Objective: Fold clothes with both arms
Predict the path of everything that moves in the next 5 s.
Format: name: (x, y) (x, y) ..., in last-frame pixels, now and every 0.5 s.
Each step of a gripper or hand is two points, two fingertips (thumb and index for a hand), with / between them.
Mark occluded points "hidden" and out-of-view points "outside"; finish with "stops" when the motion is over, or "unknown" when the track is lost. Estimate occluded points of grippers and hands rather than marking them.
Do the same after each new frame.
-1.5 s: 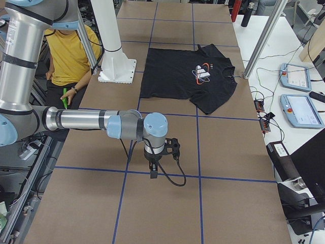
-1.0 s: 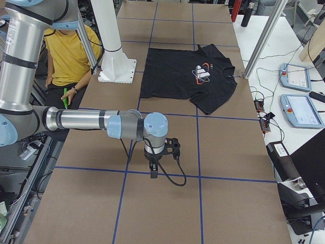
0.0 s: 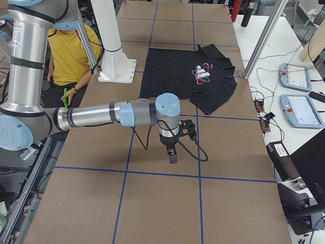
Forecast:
hand on the left: (53, 77)/(49, 81) (52, 75)/(49, 79) (52, 73)/(48, 77) (52, 71)/(48, 76) (51, 72)/(45, 78) (51, 74)/(43, 80) stops
robot's left gripper: outside outside outside (208, 5)/(203, 9) stops
robot's right gripper: (168, 145)/(173, 162) (186, 137)/(192, 152) (203, 123)/(210, 138) (210, 108)/(214, 122) (210, 107)/(210, 119) (210, 106)/(210, 117) (209, 108)/(209, 115) (209, 111)/(209, 112) (212, 105)/(212, 105) (216, 89)/(216, 89) (218, 77)/(218, 77)

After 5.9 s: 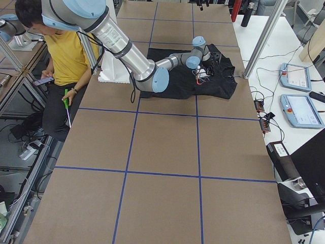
hand on the left: (48, 75)/(42, 80) (48, 75)/(42, 80) (48, 76)/(42, 80) (47, 77)/(41, 81) (47, 78)/(41, 82) (45, 79)/(40, 82) stops
robot's left gripper: (207, 8)/(202, 11) (211, 13)/(207, 17) (216, 26)/(214, 30) (214, 37)/(214, 41) (214, 42)/(214, 45) (214, 43)/(214, 46) (213, 44)/(214, 46) (213, 45)/(213, 45) (214, 44)/(214, 44) (218, 45)/(218, 45) (214, 55)/(214, 55)
robot's right gripper: (213, 75)/(213, 76) (217, 68)/(215, 76) (218, 74)/(217, 84) (211, 94)/(211, 105) (209, 97)/(210, 108) stops

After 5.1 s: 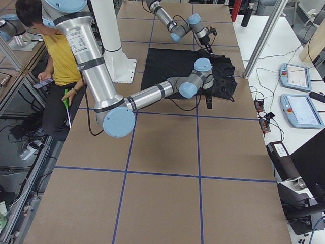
hand on the left: (43, 78)/(39, 81) (44, 78)/(40, 82) (44, 78)/(40, 82) (44, 78)/(40, 82) (44, 79)/(40, 83) (44, 79)/(40, 83) (43, 78)/(39, 82) (47, 78)/(43, 81) (52, 77)/(49, 82) (48, 87)/(46, 91) (47, 95)/(45, 99)
robot's left gripper: (213, 57)/(213, 57) (211, 62)/(211, 62) (212, 60)/(213, 62) (207, 49)/(207, 53) (192, 39)/(190, 41) (177, 37)/(174, 39) (162, 43)/(160, 46) (154, 47)/(152, 50) (153, 48)/(152, 50) (151, 49)/(150, 51) (148, 50)/(148, 51)
robot's right gripper: (210, 97)/(210, 108) (209, 97)/(210, 108) (210, 96)/(210, 107) (206, 88)/(205, 100) (187, 86)/(185, 97) (166, 85)/(163, 96) (157, 84)/(154, 95) stops

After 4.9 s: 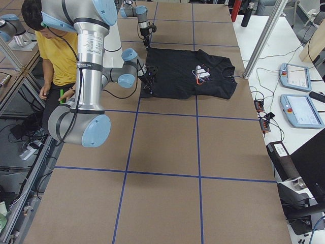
hand on the left: (46, 95)/(44, 99) (52, 94)/(50, 101) (59, 94)/(56, 102) (62, 94)/(59, 103) (62, 94)/(59, 103) (61, 93)/(59, 102) (58, 94)/(56, 103) (54, 95)/(51, 104) (49, 97)/(46, 105) (40, 104)/(36, 113) (27, 117)/(23, 126)
robot's right gripper: (156, 83)/(153, 94) (156, 83)/(153, 94) (152, 83)/(148, 94) (145, 87)/(141, 97) (143, 93)/(139, 101) (140, 94)/(138, 99) (139, 95)/(138, 98) (139, 96)/(139, 98) (141, 96)/(140, 99) stops

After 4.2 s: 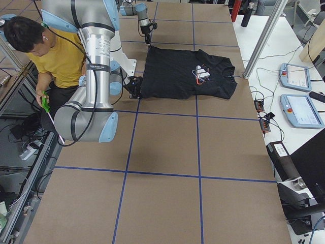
black printed T-shirt: (187, 75) (187, 74) (187, 73) (187, 72) (173, 69) (165, 68) (170, 69) (175, 70) (180, 71) (183, 72) (185, 72)
hand on the left: (47, 98)/(43, 106) (34, 110)/(30, 119) (21, 123)/(17, 132) (7, 135)/(4, 145) outside outside outside outside outside outside outside
robot's left gripper: (150, 49)/(150, 49) (150, 49)/(150, 49) (150, 48)/(150, 48) (146, 44)/(146, 44) (137, 31)/(137, 31) (132, 27)/(132, 27) (146, 30)/(146, 30) (165, 29)/(165, 29) (183, 32)/(183, 32) (192, 34)/(192, 34) (200, 42)/(200, 42)
robot's right gripper: (142, 96)/(141, 99) (142, 96)/(141, 98) (143, 94)/(143, 95) (143, 86)/(143, 87) (131, 73)/(131, 74) (120, 64)/(120, 64) (133, 62)/(133, 62) (148, 63)/(148, 63) (166, 62)/(166, 63) (183, 64)/(183, 65) (200, 70)/(200, 70)

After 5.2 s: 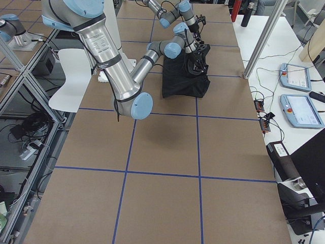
robot's left gripper: (201, 44)/(201, 44) (203, 47)/(203, 47) (204, 47)/(204, 47) (206, 43)/(206, 45) (197, 34)/(193, 38) (181, 42)/(179, 46) (172, 48)/(170, 51) (171, 50)/(169, 53) (171, 51)/(169, 53) (168, 54)/(168, 54) (168, 50)/(168, 50)
robot's right gripper: (205, 74)/(204, 74) (209, 83)/(209, 83) (211, 87)/(210, 87) (213, 84)/(211, 89) (210, 79)/(207, 88) (203, 77)/(201, 88) (202, 77)/(200, 87) stops

